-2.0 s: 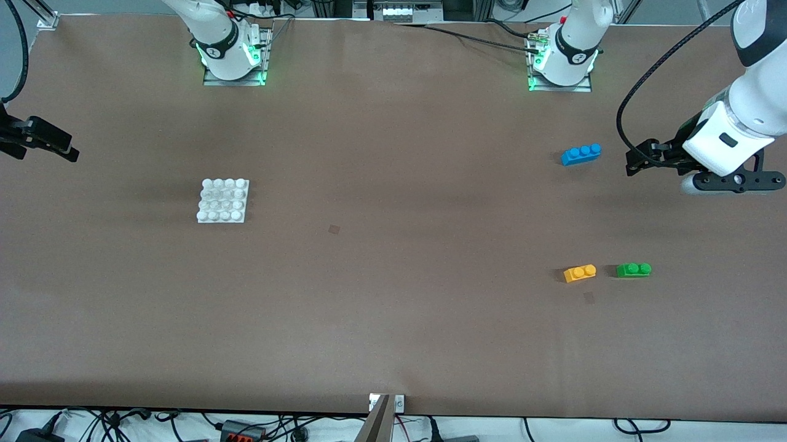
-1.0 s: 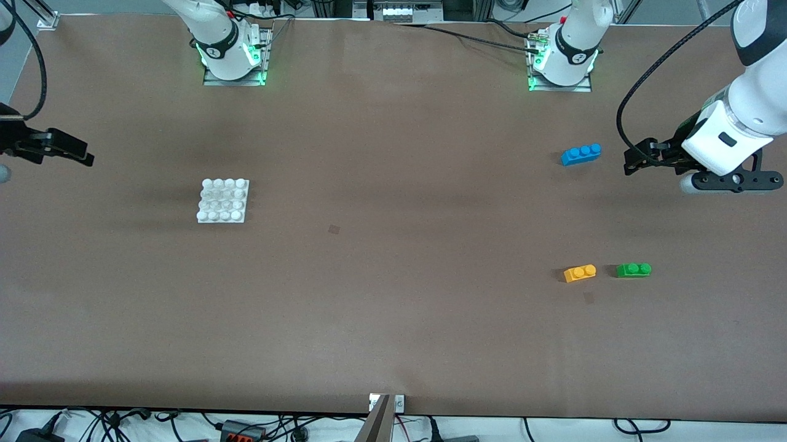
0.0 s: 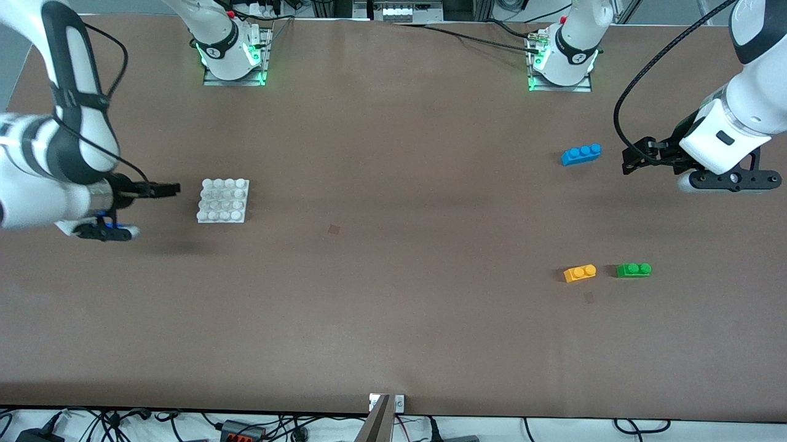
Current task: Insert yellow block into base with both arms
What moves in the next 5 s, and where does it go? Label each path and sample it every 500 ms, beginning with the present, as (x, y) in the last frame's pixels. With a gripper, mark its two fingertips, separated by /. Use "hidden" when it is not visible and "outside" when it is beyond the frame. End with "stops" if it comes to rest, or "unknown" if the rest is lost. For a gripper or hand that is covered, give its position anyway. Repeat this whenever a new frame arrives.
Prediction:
white studded base plate: (223, 200) (223, 200) (223, 200) (224, 201) (227, 202) (239, 201) (272, 199) (314, 200) (346, 204) (375, 206) (402, 207)
robot's left gripper: (625, 170)/(671, 171) (624, 170)/(671, 171) (624, 170)/(670, 171) (620, 169)/(667, 170) (598, 164)/(645, 168) (590, 155)/(635, 160) (597, 142)/(643, 147) (563, 140)/(608, 150) (552, 138)/(595, 149) (557, 144)/(599, 155) (569, 172)/(607, 181)
robot's right gripper: (141, 184)/(174, 185) (176, 199)/(204, 201) (189, 192)/(215, 193) (199, 192)/(217, 193) (205, 195)/(223, 196) (213, 197)/(229, 197) (249, 196)/(265, 194) (287, 198)/(298, 196) (321, 200)/(333, 199) (360, 201)/(370, 202) (386, 202)/(396, 203)

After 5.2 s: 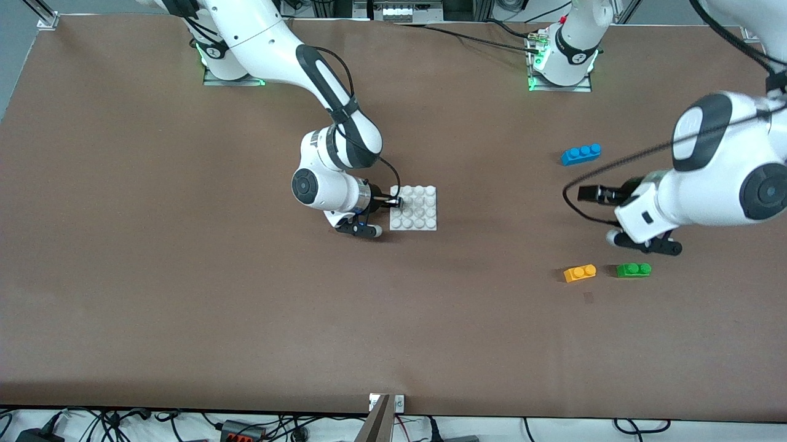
robot's left gripper: (580, 198)/(618, 204) (574, 231)/(609, 235) (572, 243)/(605, 243) (569, 252)/(602, 249) (573, 259)/(605, 254) (567, 270)/(599, 265) (567, 277)/(598, 271) stops
robot's right gripper: (389, 203)/(400, 204) (383, 212)/(407, 214) (333, 218)/(361, 222) (235, 206)/(273, 202) (133, 148)/(176, 144) (71, 130)/(119, 125) (44, 131)/(92, 129) (45, 125)/(92, 128) (48, 141)/(94, 144) stops

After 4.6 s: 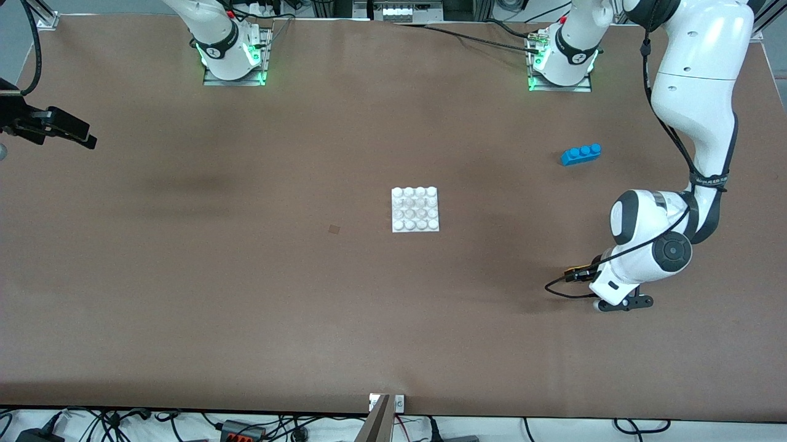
yellow block: (579, 273) (579, 273) (579, 273) (579, 273) (571, 271) (529, 242) (478, 212) (432, 184) (425, 184) (420, 186) (418, 189)
robot's left gripper: (568, 278)/(596, 275) (568, 278)/(594, 275) (567, 275)/(593, 272) (566, 273)/(591, 270) (565, 276)/(588, 273) (513, 234)/(538, 236) (463, 204)/(488, 209) (422, 181)/(447, 184) (418, 187)/(442, 188) (403, 191)/(426, 193) (403, 197)/(426, 199)

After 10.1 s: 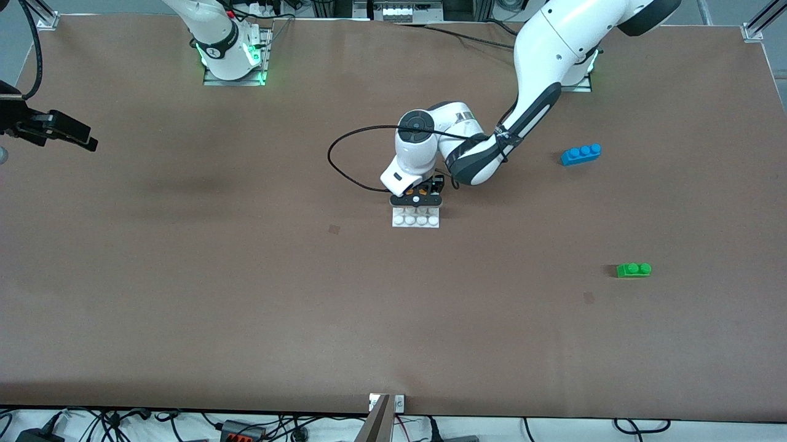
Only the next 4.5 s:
robot's left gripper: (404, 194)/(426, 194) (404, 194)/(426, 194) (404, 198)/(436, 197) (445, 214)/(481, 208) (520, 202)/(561, 196) (596, 160)/(642, 150) (589, 150)/(637, 142) (618, 153)/(666, 149) (614, 147)/(662, 146) (612, 146)/(661, 146)

